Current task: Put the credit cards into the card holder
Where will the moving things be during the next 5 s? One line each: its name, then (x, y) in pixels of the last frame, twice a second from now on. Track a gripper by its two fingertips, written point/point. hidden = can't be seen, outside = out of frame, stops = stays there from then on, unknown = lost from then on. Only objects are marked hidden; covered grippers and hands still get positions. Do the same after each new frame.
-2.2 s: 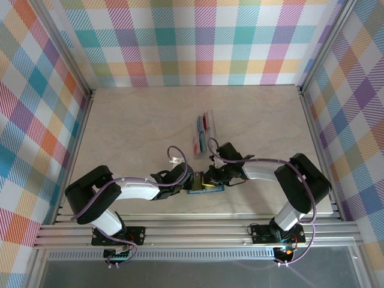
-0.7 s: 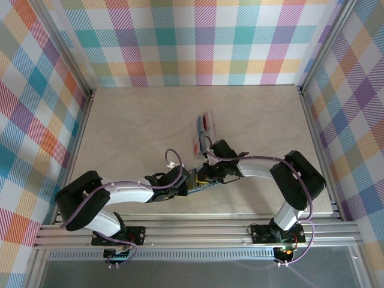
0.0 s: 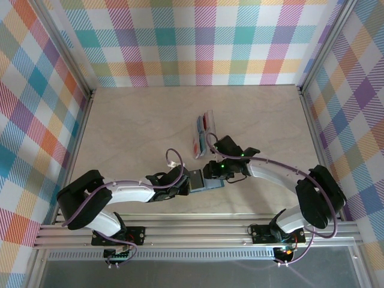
robot's left gripper: (185, 185)/(186, 185) (186, 184)/(187, 184) (187, 184)/(188, 184) (188, 183)/(189, 183) (186, 183)/(188, 183) (180, 181)/(184, 180) (181, 178)/(185, 178) (189, 173)/(193, 173) (191, 176)/(194, 176) stops
robot's right gripper: (205, 175)/(212, 176) (213, 181)/(221, 182) (212, 180)/(215, 181) (198, 182)/(202, 183) (192, 180)/(199, 181) (200, 168)/(206, 168) (205, 158)/(211, 158) (211, 149)/(218, 149) (216, 177)/(223, 178) (216, 174)/(224, 175) (217, 177)/(225, 178)

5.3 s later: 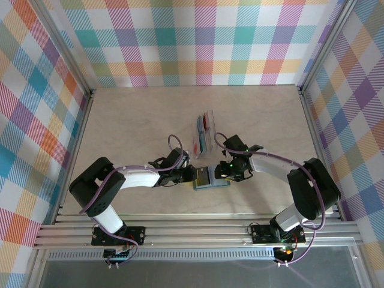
robot's right gripper: (217, 177)/(225, 178) (214, 177)/(221, 178) (219, 176)/(227, 177) (213, 176)/(220, 177) (219, 176)/(226, 177) (215, 176)/(221, 177) (206, 178)/(212, 179) (200, 180)/(207, 181) (197, 180)/(206, 182) stops

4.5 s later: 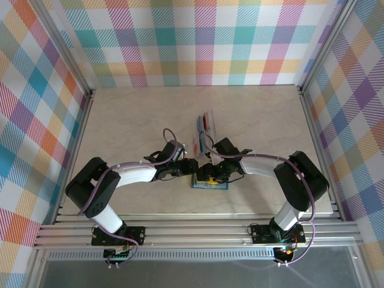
black credit card: (203, 142) (203, 142) (203, 142) (203, 142) (203, 142) (203, 142) (203, 142) (203, 142) (204, 140) (205, 137) (205, 134)
robot's right gripper: (197, 181)/(206, 182) (196, 181)/(205, 182) (198, 156)/(209, 157) (202, 137)/(207, 138) (200, 142)/(205, 142) (200, 140)/(204, 140) (199, 141)/(206, 142) (198, 141)/(204, 142) (198, 140)/(203, 141) (201, 140)/(203, 141) (203, 138)/(204, 138)

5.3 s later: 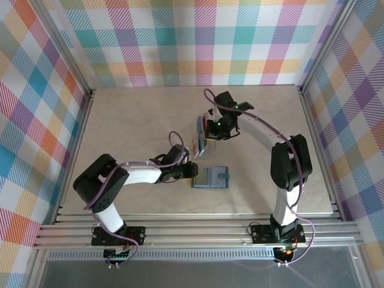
black credit card: (206, 133) (208, 147) (211, 161) (214, 175) (214, 176) (214, 176) (213, 176) (212, 176) (210, 177) (208, 178) (206, 178)
robot's right gripper: (206, 138)/(206, 138) (213, 131)/(213, 131) (219, 151)/(219, 151) (218, 175)/(218, 175) (219, 176)/(219, 176) (220, 177)/(220, 177) (218, 177)/(218, 177) (216, 178)/(217, 178) (213, 179)/(214, 179) (210, 181)/(211, 181) (210, 176)/(218, 177)

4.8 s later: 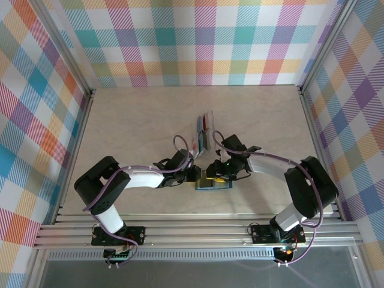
blue card holder: (214, 179) (214, 179) (214, 179) (212, 179) (208, 180) (208, 180) (210, 181) (211, 181) (212, 180) (212, 180) (230, 175)
robot's left gripper: (196, 174)/(199, 174) (196, 174)/(199, 174) (196, 174)/(199, 174) (196, 174)/(199, 174) (196, 175)/(200, 175) (177, 182)/(185, 182) (173, 180)/(180, 179) (195, 168)/(202, 169) (201, 176)/(207, 177) (202, 176)/(207, 177) (183, 179)/(192, 180)
robot's right gripper: (208, 177)/(215, 179) (219, 173)/(229, 174) (219, 179)/(233, 177) (230, 174)/(232, 173) (208, 169)/(208, 169) (193, 174)/(193, 174) (184, 171)/(195, 171) (211, 166)/(221, 167) (215, 181)/(226, 184) (213, 183)/(220, 185) (227, 172)/(228, 172)

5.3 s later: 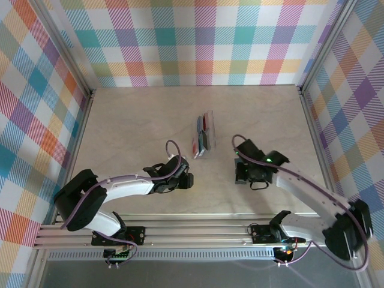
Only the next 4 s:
blue card holder: (241, 172) (233, 179) (224, 179) stops
robot's left gripper: (181, 179)/(190, 180) (180, 178)/(189, 178) (176, 179)/(187, 178) (202, 175)/(214, 177) (206, 177)/(218, 179) stops
robot's right gripper: (243, 175)/(244, 175) (232, 181)/(237, 179) (204, 168)/(218, 166) (232, 176)/(240, 177) (233, 175)/(236, 175) (234, 175)/(234, 175) (228, 176)/(229, 176) (225, 176)/(225, 176) (223, 175)/(223, 175)

